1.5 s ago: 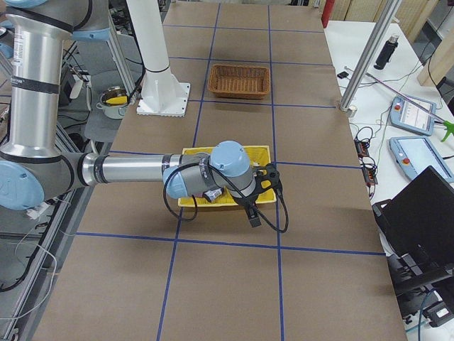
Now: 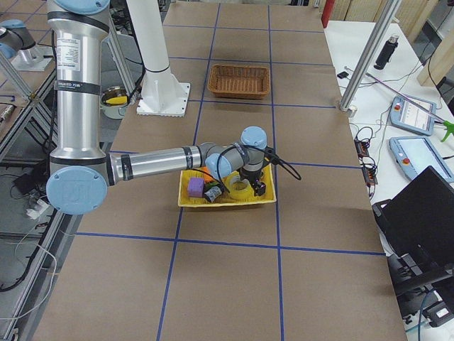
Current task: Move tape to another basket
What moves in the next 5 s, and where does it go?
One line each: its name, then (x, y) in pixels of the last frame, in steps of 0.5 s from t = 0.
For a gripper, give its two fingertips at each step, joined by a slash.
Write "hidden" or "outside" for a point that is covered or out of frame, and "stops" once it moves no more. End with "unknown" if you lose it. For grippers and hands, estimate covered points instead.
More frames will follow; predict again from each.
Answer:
yellow tape roll: (239, 188) (239, 188) (240, 186) (246, 179) (258, 159) (270, 123) (282, 88) (277, 72) (269, 60) (263, 52) (262, 51)
right gripper: (260, 195)/(259, 190) (256, 197)/(255, 191) (254, 194)/(252, 189) (260, 186)/(258, 183) (272, 167)/(270, 165) (279, 133)/(277, 130) (286, 98)/(284, 96) (279, 83)/(277, 81) (270, 70)/(268, 68) (264, 62)/(261, 60) (261, 62)/(258, 60)
left gripper: outside outside outside outside outside outside (271, 6)/(277, 8) (266, 15)/(272, 17) (261, 25)/(266, 27) (258, 33)/(262, 34) (258, 36)/(262, 37)

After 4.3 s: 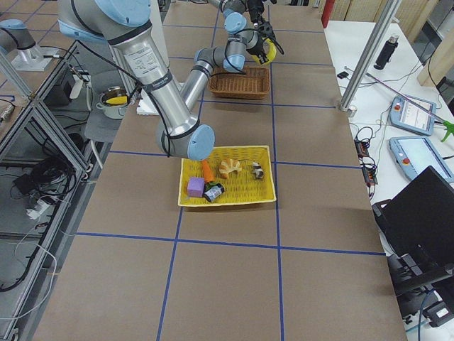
yellow tape roll: (264, 52) (262, 51) (261, 51) (259, 51) (254, 56) (249, 60) (242, 72) (240, 78) (242, 80) stops
right gripper: (265, 62)/(262, 60) (262, 62)/(259, 60) (259, 62)/(256, 60) (261, 70)/(259, 67) (279, 104)/(280, 100) (297, 138)/(302, 133) (292, 190)/(298, 187) (287, 214)/(294, 212) (284, 218)/(290, 216) (280, 223)/(286, 221) (276, 228)/(281, 226)
left gripper: (258, 32)/(262, 33) (258, 35)/(262, 36) (258, 38)/(261, 39) (257, 42)/(260, 42) (253, 47)/(256, 48) (249, 53)/(251, 54) (242, 65)/(244, 66) (243, 67)/(245, 68) (249, 63)/(252, 64) (255, 58)/(259, 60) outside

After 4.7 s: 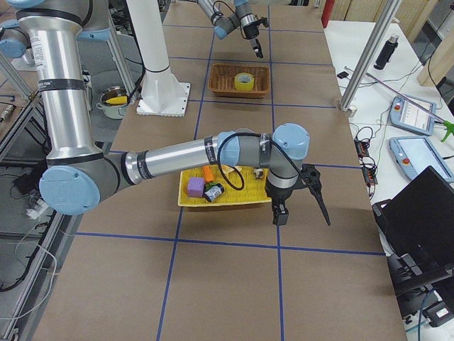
right gripper: (278, 225)/(284, 223) (273, 231)/(279, 229) (268, 238)/(274, 236) (267, 241)/(271, 239) (268, 243)/(272, 241) (269, 244)/(274, 242) (270, 244)/(274, 242) (269, 244)/(273, 242) stops

